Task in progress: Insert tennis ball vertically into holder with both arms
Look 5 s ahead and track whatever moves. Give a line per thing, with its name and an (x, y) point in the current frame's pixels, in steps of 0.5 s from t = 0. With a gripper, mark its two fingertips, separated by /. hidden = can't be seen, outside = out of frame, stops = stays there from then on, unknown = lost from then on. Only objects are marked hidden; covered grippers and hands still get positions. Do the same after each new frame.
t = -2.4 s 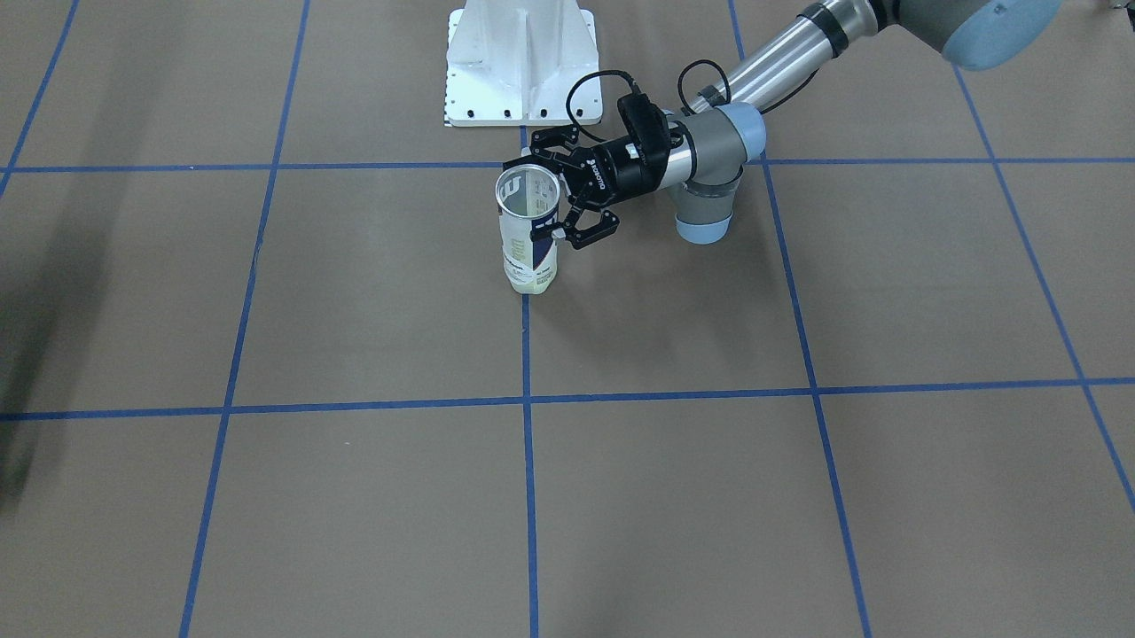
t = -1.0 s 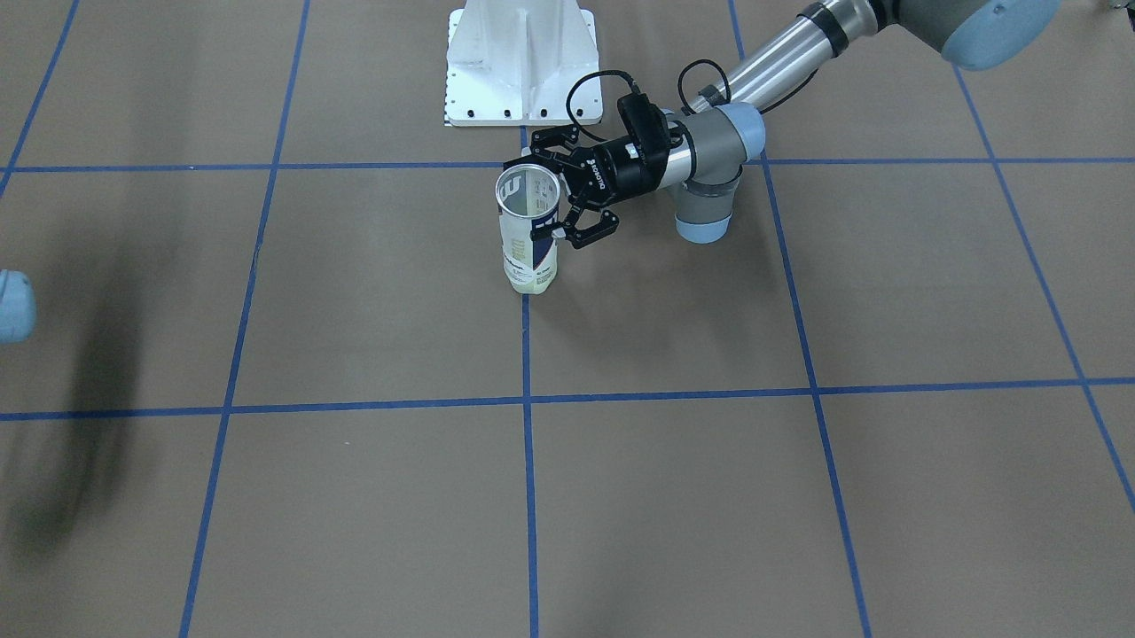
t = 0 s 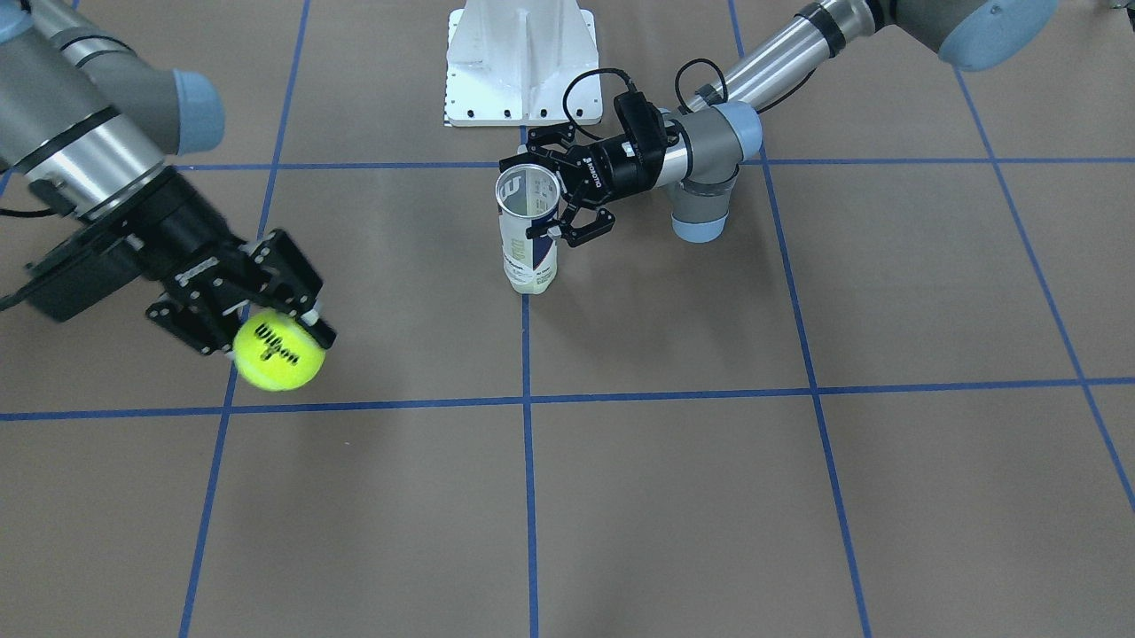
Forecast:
yellow tennis ball: (278, 349) (415, 222) (497, 156) (520, 160) (521, 199) (524, 223) (528, 241) stops
robot's left gripper: (525, 231)/(500, 170) (524, 231)/(499, 170) (524, 231)/(499, 170) (524, 232)/(499, 171) (524, 232)/(499, 171) (523, 232)/(499, 171) (522, 230)/(497, 168) (515, 211)/(491, 147) (522, 203)/(495, 135) (583, 269)/(541, 203) (730, 367)/(670, 308)
robot's right gripper: (317, 358)/(265, 384) (476, 204)/(428, 230) (545, 149)/(496, 173) (561, 142)/(514, 165) (564, 135)/(501, 164) (558, 113)/(489, 146) (522, 122)/(448, 152) (419, 157)/(337, 188) (274, 265)/(182, 291) (38, 381)/outside outside

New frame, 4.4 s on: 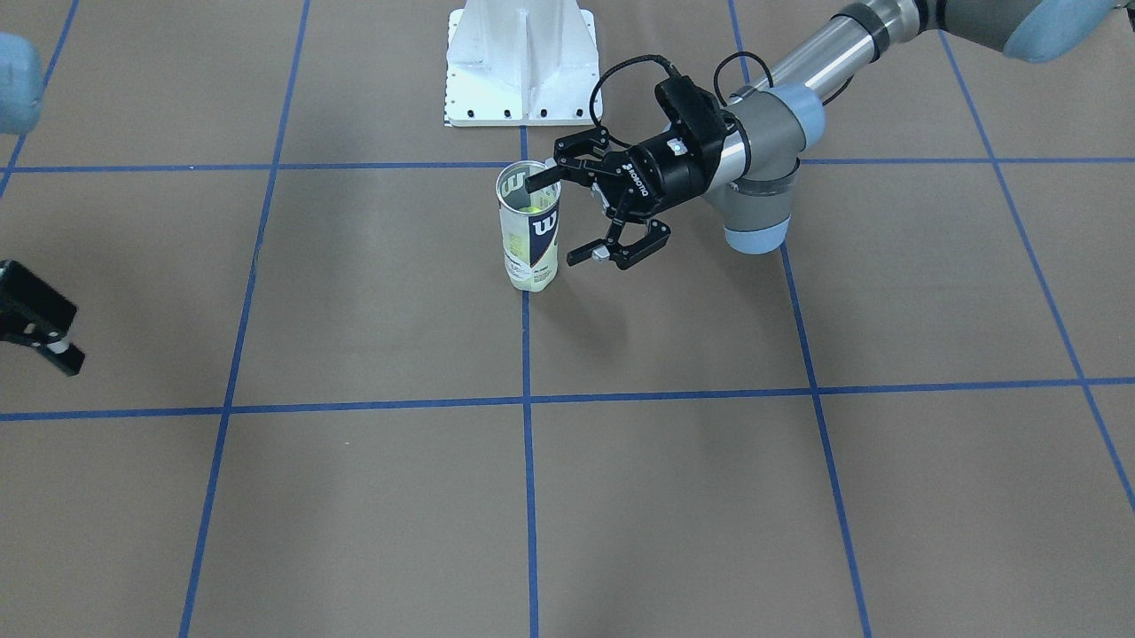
robot's left gripper: (570, 257)/(531, 191) (696, 349)/(639, 290) (924, 429)/(847, 373) outside/(1065, 392) outside outside outside outside outside/(1124, 209) stops
robot's right gripper: (77, 369)/outside outside outside outside outside outside outside outside outside outside outside

